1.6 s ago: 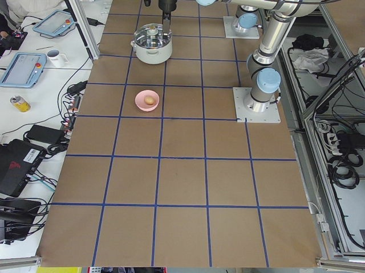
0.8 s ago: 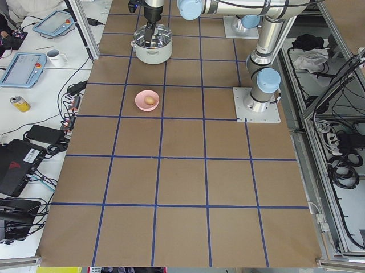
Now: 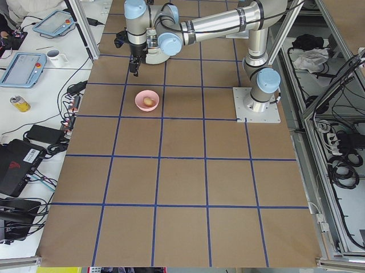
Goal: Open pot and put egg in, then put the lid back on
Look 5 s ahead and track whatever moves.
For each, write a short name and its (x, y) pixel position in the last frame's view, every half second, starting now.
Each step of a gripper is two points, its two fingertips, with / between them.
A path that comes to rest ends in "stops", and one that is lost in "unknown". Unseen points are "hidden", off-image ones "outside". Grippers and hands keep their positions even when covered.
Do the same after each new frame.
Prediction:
brown egg: (148, 102) (148, 102) (147, 102) (148, 102) (148, 101) (149, 101) (149, 101) (149, 99) (151, 94) (153, 89) (153, 65)
glass pot lid: (153, 35) (153, 35) (153, 35) (153, 34) (153, 30) (155, 16) (156, 6) (157, 1) (157, 1) (158, 1) hidden
robot's left gripper: (137, 75)/(144, 64) (133, 86)/(142, 75) (140, 98)/(145, 85) (144, 103)/(146, 92) (146, 105)/(147, 94) (148, 104)/(148, 93) (148, 106)/(148, 95) (147, 106)/(148, 96) (147, 104)/(147, 98) (149, 97)/(148, 91) (152, 66)/(152, 60)
robot's right gripper: (150, 19)/(152, 11) (149, 31)/(151, 23) (149, 33)/(152, 25) (151, 34)/(153, 28) (152, 32)/(153, 28) (154, 13)/(155, 9) outside outside stops

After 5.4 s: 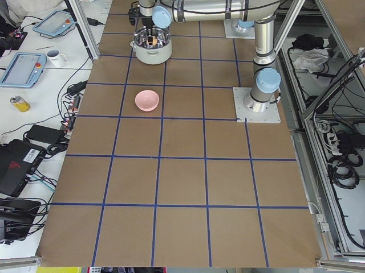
brown egg: (153, 41) (152, 34) (152, 32) (152, 37) (152, 41) (152, 42) stops
robot's left gripper: (151, 46)/(151, 40) (149, 36)/(148, 30) (149, 34)/(148, 28) (149, 39)/(149, 33) (150, 44)/(150, 38) (151, 46)/(150, 40) (152, 48)/(151, 42) (152, 48)/(152, 43) (153, 49)/(152, 41) (150, 44)/(150, 34) (152, 34)/(153, 23)

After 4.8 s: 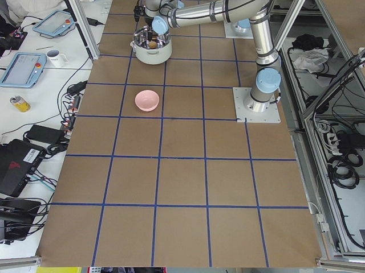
glass pot lid: hidden hidden (156, 9) (152, 24) (152, 32) (152, 35) stops
robot's left gripper: (150, 39)/(150, 28) (154, 32)/(156, 20) (163, 28)/(164, 17) (164, 31)/(165, 19) (162, 38)/(163, 26) stops
robot's right gripper: outside outside (156, 4)/outside (152, 24)/(152, 19) (151, 30)/(151, 26) (152, 33)/(152, 29) stops

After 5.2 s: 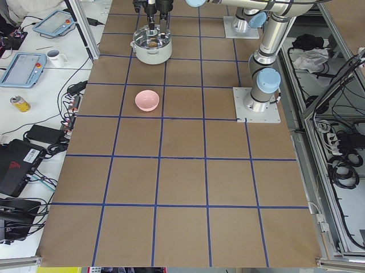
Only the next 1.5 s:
robot's right gripper: (152, 34)/(151, 29) (152, 30)/(150, 22) (156, 11)/(156, 3) outside

